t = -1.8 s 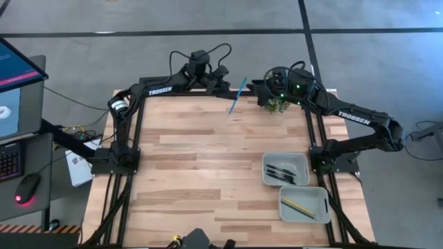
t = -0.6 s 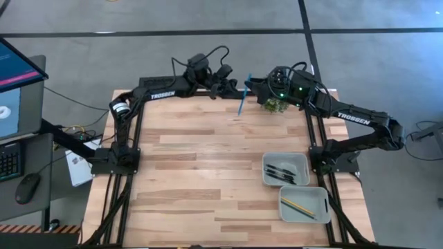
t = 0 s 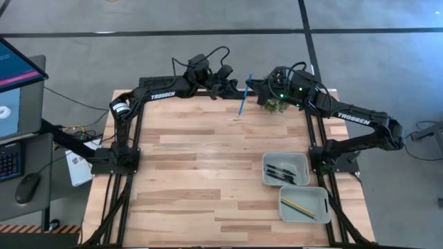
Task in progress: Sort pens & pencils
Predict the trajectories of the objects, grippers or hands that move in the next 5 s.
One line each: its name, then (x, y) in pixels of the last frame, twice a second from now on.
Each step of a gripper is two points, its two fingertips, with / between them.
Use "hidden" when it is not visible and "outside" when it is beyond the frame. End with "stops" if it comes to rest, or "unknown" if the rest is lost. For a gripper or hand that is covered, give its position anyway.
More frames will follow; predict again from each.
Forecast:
blue pencil: (245, 95) (245, 95) (246, 96) (249, 103) (257, 116) (285, 153) (308, 181) (313, 194) (309, 198) (305, 202) (301, 205)
robot's left gripper: (245, 98)/(245, 98) (246, 98)/(245, 98) (246, 95)/(246, 95) (247, 91)/(245, 93) (236, 87)/(232, 89) (237, 91)/(234, 92) (247, 102)/(244, 103) (249, 116)/(248, 119) (246, 127)/(246, 132) (245, 132)/(246, 136) (245, 132)/(246, 136)
robot's right gripper: (246, 81)/(248, 80) (246, 83)/(247, 82) (246, 82)/(247, 82) (246, 84)/(246, 83) (251, 101)/(252, 100) (276, 142)/(276, 141) (295, 174)/(296, 173) (299, 188)/(300, 186) (294, 193)/(294, 191) (293, 199)/(293, 197) (288, 202)/(289, 199)

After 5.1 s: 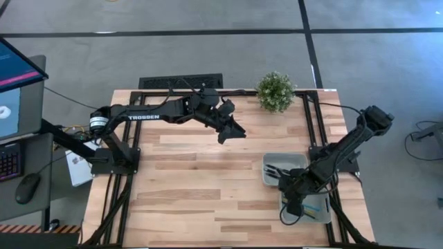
robot's left gripper: (245, 132)/(246, 136) (244, 133)/(245, 137) (227, 108)/(228, 114) (193, 88)/(198, 95) (159, 83)/(165, 88) (143, 92)/(148, 95) (151, 101)/(156, 105) (154, 105)/(159, 108) (158, 109)/(162, 112) (161, 111)/(165, 115) (163, 113)/(167, 117)
robot's right gripper: (288, 201)/(288, 198) (289, 204)/(290, 198) (291, 174)/(292, 165) (285, 110)/(289, 100) (289, 82)/(295, 75) (292, 85)/(297, 79) (300, 98)/(305, 93) (295, 105)/(299, 99) (293, 106)/(297, 101) (291, 111)/(294, 105) (288, 115)/(291, 108)

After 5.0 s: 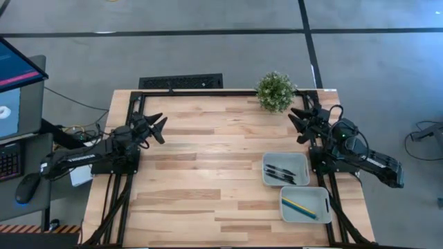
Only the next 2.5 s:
robot's right gripper: (288, 115)/(291, 108) (284, 115)/(287, 109) (281, 120)/(284, 114) stops

